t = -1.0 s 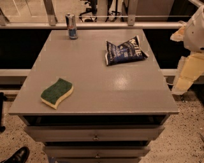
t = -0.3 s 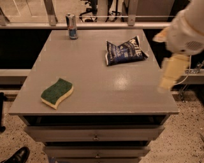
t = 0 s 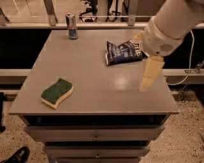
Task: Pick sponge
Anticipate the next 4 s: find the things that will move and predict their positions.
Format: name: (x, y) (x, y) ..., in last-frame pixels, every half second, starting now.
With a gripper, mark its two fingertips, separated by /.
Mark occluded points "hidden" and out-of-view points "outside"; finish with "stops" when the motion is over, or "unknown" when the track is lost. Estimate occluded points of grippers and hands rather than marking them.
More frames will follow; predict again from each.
green and yellow sponge: (57, 93) (57, 93) (57, 93) (57, 93) (57, 93) (57, 93) (57, 93) (56, 92) (53, 89)
robot gripper: (143, 90)/(132, 41) (127, 89)/(113, 42) (110, 90)/(94, 46) (94, 93)/(74, 52) (78, 96)/(55, 58) (72, 100)/(46, 65) (67, 103)/(44, 73) (64, 101)/(48, 83) (59, 94)/(48, 81)

